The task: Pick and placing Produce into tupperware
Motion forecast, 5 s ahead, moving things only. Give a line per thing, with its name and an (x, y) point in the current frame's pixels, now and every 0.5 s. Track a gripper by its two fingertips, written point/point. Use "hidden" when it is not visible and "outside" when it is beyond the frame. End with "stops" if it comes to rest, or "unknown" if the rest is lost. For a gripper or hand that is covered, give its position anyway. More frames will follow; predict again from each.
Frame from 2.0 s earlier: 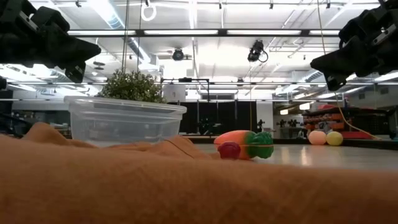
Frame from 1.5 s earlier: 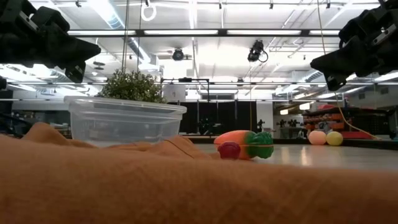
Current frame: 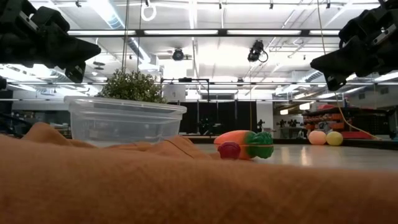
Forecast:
robot's left gripper: (99, 51)/(98, 49) (99, 51)/(98, 49) (99, 51)/(98, 49) (99, 52)/(98, 49) (103, 54)/(102, 52) (106, 39)/(106, 37) (93, 0)/outside outside outside outside outside
robot's right gripper: (311, 66)/(311, 66) (311, 66)/(311, 66) (311, 66)/(311, 66) (311, 66)/(311, 66) (311, 66)/(311, 66) (310, 64)/(310, 64) (306, 21)/(306, 21) outside outside/(301, 0) (302, 43)/(311, 45) (292, 77)/(300, 78)

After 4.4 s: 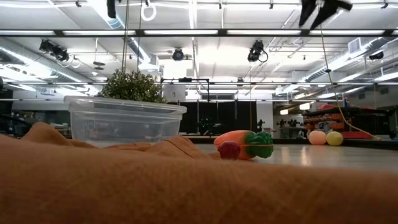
robot's left gripper: outside outside outside outside outside outside outside (155, 3)/(155, 0) (154, 5)/(154, 4) stops
robot's right gripper: (301, 30)/(309, 33) (297, 71)/(306, 72) (260, 95)/(266, 97) (270, 99)/(278, 100) (291, 111)/(305, 111) (298, 125)/(314, 121) (290, 129)/(306, 123) (287, 120)/(307, 115) (223, 58)/(242, 76) (230, 86)/(247, 92) (285, 121)/(296, 113)

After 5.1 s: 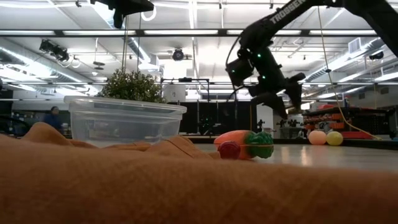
yellow toy lemon: (335, 139) (335, 139) (335, 139) (335, 139) (335, 139) (335, 139) (335, 139) (335, 139) (335, 139) (332, 139) (320, 131)
robot's right gripper: (289, 120)/(300, 112) (318, 121)/(334, 111) (326, 140)/(346, 132) (320, 134)/(344, 123) (319, 136)/(344, 128) (327, 146)/(353, 138) (327, 145)/(351, 138) (323, 140)/(343, 135) (323, 142)/(343, 137) (325, 141)/(336, 139) (315, 137)/(326, 135)

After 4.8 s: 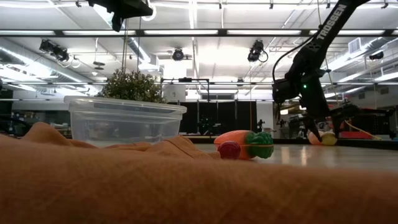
yellow toy lemon: (329, 139) (305, 120) (273, 82) (246, 53) (219, 24) (179, 3) (131, 12) (105, 34) (104, 35) (117, 55) (115, 89)
robot's left gripper: (152, 12)/(153, 10) (152, 12)/(153, 10) (153, 11)/(153, 10) (153, 8)/(154, 5) outside outside outside outside outside stops
robot's right gripper: (323, 142)/(334, 139) (299, 120)/(310, 120) (268, 79)/(277, 84) (238, 33)/(244, 45) (229, 9)/(233, 24) outside/(181, 9) (128, 9)/(136, 24) (101, 30)/(111, 43) (99, 27)/(108, 40) (120, 56)/(127, 65) (112, 83)/(121, 92)

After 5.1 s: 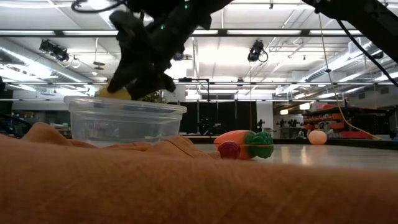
yellow toy lemon: (114, 96) (141, 121) (146, 123) (138, 119) (140, 122) (141, 124) (140, 127) (139, 129) (141, 131) (145, 136) (159, 136)
robot's right gripper: (114, 94)/(123, 102) (141, 119)/(149, 123) (148, 121)/(155, 125) (145, 120)/(145, 121) (146, 121)/(146, 121) (149, 125)/(149, 126) (147, 128)/(147, 128) (145, 130)/(146, 130) (147, 131)/(147, 131) (148, 126)/(148, 126) (157, 72)/(159, 77)

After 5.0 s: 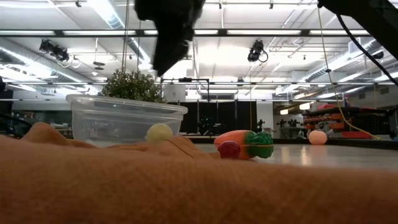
robot's right gripper: (157, 72)/(159, 77) (199, 93)/(204, 94) (220, 81)/(226, 82) (282, 62)/(288, 68) (323, 97)/(330, 97) (281, 105)/(291, 105) (283, 111)/(296, 109) (282, 117)/(296, 115) (289, 125)/(310, 117) (300, 126)/(323, 119) (301, 136)/(322, 128)

